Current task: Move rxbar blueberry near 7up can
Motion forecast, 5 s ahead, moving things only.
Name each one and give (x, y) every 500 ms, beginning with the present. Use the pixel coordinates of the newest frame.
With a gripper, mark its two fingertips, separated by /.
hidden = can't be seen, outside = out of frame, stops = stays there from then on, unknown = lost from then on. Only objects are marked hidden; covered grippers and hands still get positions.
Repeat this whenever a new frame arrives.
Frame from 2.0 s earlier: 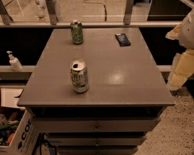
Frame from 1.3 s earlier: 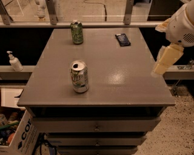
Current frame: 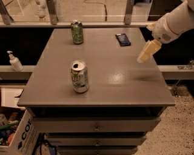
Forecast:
robot gripper: (139, 61)/(147, 27) (134, 59)/(144, 28) (126, 54)/(139, 28) (121, 50)/(136, 30) (118, 49)/(134, 32) (117, 49)/(133, 34) (116, 46)/(129, 36) (121, 43)/(125, 39) (125, 41)/(126, 39) (128, 40)/(128, 38) (127, 40)/(127, 38)

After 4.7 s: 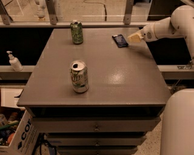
robot gripper: (129, 39)/(129, 38) (126, 41)/(127, 39) (123, 45)/(130, 36) (120, 49)/(133, 34) (119, 51)/(133, 34) (118, 51)/(130, 37) (119, 50)/(127, 39) (119, 48)/(124, 41) (120, 47)/(121, 44) (122, 43)/(122, 42) (126, 38)/(126, 36)

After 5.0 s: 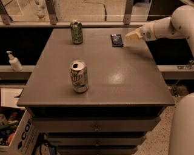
dark blue rxbar blueberry: (117, 41) (117, 41) (117, 41) (117, 41) (117, 41) (117, 41) (117, 41) (117, 41) (117, 41) (115, 41) (111, 41)
robot gripper: (126, 38)/(126, 36) (131, 27)/(130, 25) (130, 24)/(130, 21) (126, 26)/(128, 22) (122, 34)/(129, 23) (117, 42)/(130, 25) (115, 45)/(130, 28) (113, 46)/(127, 31) (112, 47)/(122, 36) (111, 47)/(117, 40) (111, 46)/(112, 44)

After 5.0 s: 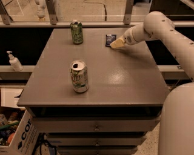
dark blue rxbar blueberry: (111, 41) (112, 40) (115, 38) (116, 36) (119, 38) (121, 44) (123, 52) (126, 58) (126, 61) (126, 67) (122, 74)
robot gripper: (111, 46)/(112, 44) (113, 44)/(114, 42) (118, 39)/(118, 38) (120, 35)/(120, 33) (123, 36)/(123, 34) (126, 41)/(126, 39) (128, 49)/(128, 47) (131, 57)/(131, 55) (131, 60)/(131, 58) (131, 68)/(131, 65) (126, 77)/(126, 75)

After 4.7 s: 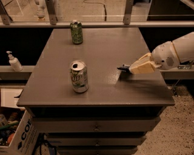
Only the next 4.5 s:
dark blue rxbar blueberry: (125, 69) (121, 77) (114, 82) (104, 87) (93, 88) (89, 89) (89, 89) (91, 89) stops
robot gripper: (130, 71)/(130, 68) (124, 81)/(124, 78) (115, 89)/(115, 86) (105, 95)/(105, 92) (94, 97)/(93, 94) (89, 99)/(89, 95) (90, 98)/(89, 94) (93, 99)/(92, 90) (100, 108)/(96, 79) (113, 101)/(109, 67)

